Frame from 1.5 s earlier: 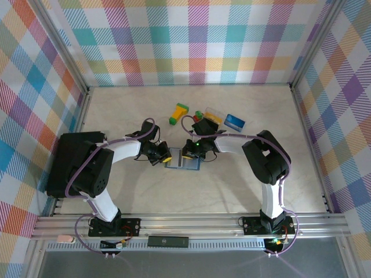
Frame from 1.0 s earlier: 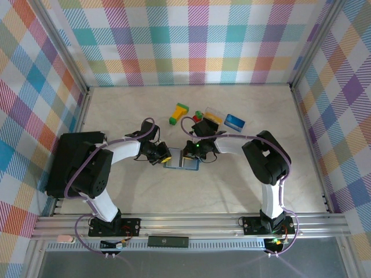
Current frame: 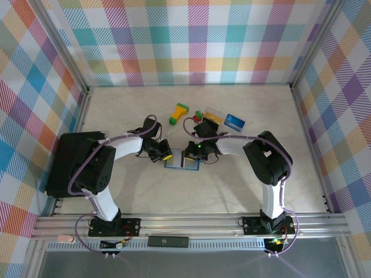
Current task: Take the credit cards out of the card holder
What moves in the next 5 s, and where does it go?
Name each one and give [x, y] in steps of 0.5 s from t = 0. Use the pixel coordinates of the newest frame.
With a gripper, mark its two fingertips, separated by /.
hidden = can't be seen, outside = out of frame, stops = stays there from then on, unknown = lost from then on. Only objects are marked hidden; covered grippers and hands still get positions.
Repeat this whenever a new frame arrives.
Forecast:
white card with black stripe: [185, 159] [186, 159] [187, 159] [187, 159] [187, 158] [188, 158] [192, 149] [200, 135] [212, 128] [220, 137] [224, 140]
robot's left gripper: [171, 156]/[172, 156] [171, 156]/[171, 156] [171, 156]/[171, 156] [171, 156]/[171, 156] [170, 155]/[171, 154] [175, 159]/[175, 159] [172, 157]/[174, 157] [157, 139]/[167, 135] [137, 134]/[157, 127] [131, 137]/[152, 131] [132, 138]/[153, 133]
robot's right gripper: [186, 157]/[187, 157] [184, 157]/[186, 157] [183, 156]/[185, 157] [187, 157]/[187, 157] [189, 156]/[189, 156] [185, 156]/[187, 156] [187, 154]/[187, 154] [199, 133]/[199, 133] [213, 122]/[213, 121] [221, 136]/[221, 135] [226, 137]/[226, 137]

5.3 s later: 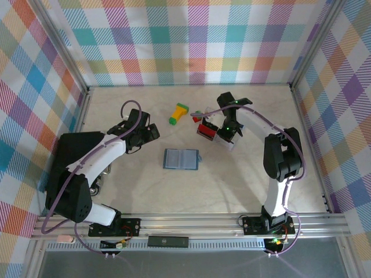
robot's left gripper: [133, 139]/[153, 133] [135, 140]/[155, 134] [135, 140]/[155, 135] [135, 140]/[155, 135] [135, 141]/[155, 135] [134, 140]/[154, 135] [128, 145]/[147, 137] [119, 143]/[137, 133] [116, 145]/[134, 135] stops
robot's right gripper: [225, 137]/[226, 137] [225, 137]/[225, 137] [224, 133]/[224, 133] [226, 133]/[226, 133] [225, 136]/[226, 136] [222, 133]/[226, 128] [202, 133]/[212, 128] [176, 150]/[191, 149] [166, 155]/[180, 153] [169, 159]/[182, 157] [169, 159]/[181, 157]

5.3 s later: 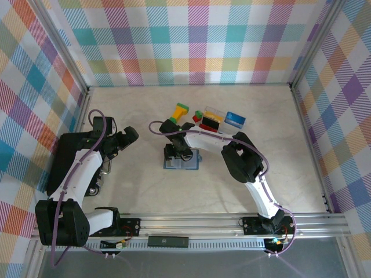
robot's left gripper: [117, 146]/[134, 136] [117, 147]/[135, 136] [118, 147]/[136, 137] [129, 149]/[139, 143] [153, 155]/[156, 153] [165, 160]/[166, 159] [165, 159]/[165, 158] [165, 159]/[168, 158] [180, 156]/[183, 154] [182, 156]/[184, 155] [157, 150]/[165, 145]
robot's right gripper: [170, 159]/[181, 157] [170, 159]/[182, 157] [174, 158]/[182, 157] [176, 158]/[179, 157] [173, 158]/[176, 158] [173, 158]/[177, 157] [182, 152]/[190, 151] [193, 145]/[201, 144] [194, 145]/[201, 145] [195, 145]/[201, 145] [182, 143]/[186, 144]

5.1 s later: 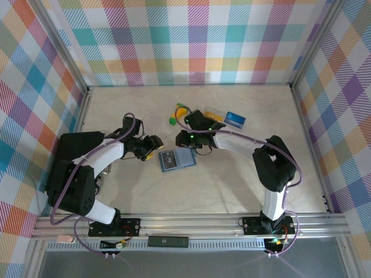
robot's left gripper: [154, 152]/[163, 146] [155, 155]/[163, 149] [159, 156]/[166, 152] [166, 157]/[170, 155] [165, 158]/[168, 156] stops
robot's right gripper: [178, 143]/[183, 144] [172, 152]/[176, 152] [174, 155]/[177, 155] [179, 158]/[182, 159] [179, 156]/[181, 157] [177, 156]/[179, 157] [177, 158]/[179, 158] [176, 158]/[178, 159] [176, 158]/[178, 159] [177, 158]/[178, 158] [180, 156]/[181, 156]

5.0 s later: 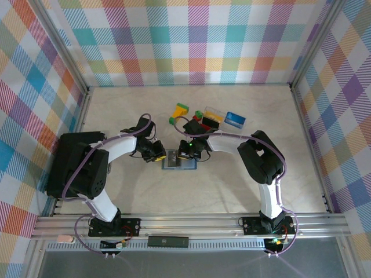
black credit card: [174, 159] [174, 159] [174, 159] [174, 158] [178, 156] [182, 153] [185, 142] [184, 126] [184, 124] [185, 121] [185, 119]
robot's left gripper: [163, 157]/[165, 156] [168, 157]/[169, 157] [168, 157]/[169, 157] [168, 157]/[169, 157] [168, 157]/[169, 157] [165, 156]/[169, 155] [162, 142]/[171, 136] [176, 128]/[182, 124] [183, 118]/[183, 118] [181, 114]/[181, 114] [173, 121]/[177, 117]
robot's right gripper: [180, 156]/[181, 156] [179, 157]/[181, 157] [178, 157]/[181, 158] [178, 158]/[180, 159] [178, 158]/[179, 158] [185, 152]/[185, 152] [190, 140]/[190, 140] [190, 125]/[190, 125] [190, 124]/[191, 124] [189, 125]/[189, 127] [191, 124]/[191, 124]

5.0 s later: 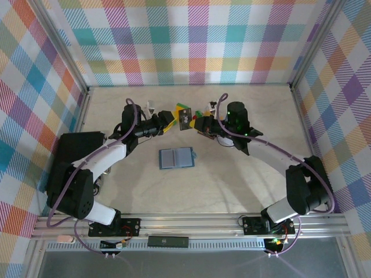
black credit card: [185, 119] [196, 116] [205, 122] [210, 122] stops
robot's left gripper: [173, 121]/[177, 116] [147, 134]/[162, 127] [139, 138]/[156, 131] [139, 138]/[157, 131] [139, 138]/[157, 131] [139, 138]/[157, 132] [133, 142]/[151, 134] [122, 146]/[139, 136] [122, 147]/[138, 136] [125, 149]/[140, 137] [128, 152]/[143, 141]
robot's right gripper: [191, 124]/[191, 124] [201, 121]/[201, 121] [210, 124]/[210, 124] [214, 121]/[214, 121] [215, 123]/[215, 123] [215, 121]/[217, 118] [203, 125]/[210, 120] [173, 155]/[184, 151] [165, 158]/[177, 155] [167, 161]/[179, 158] [168, 162]/[180, 159]

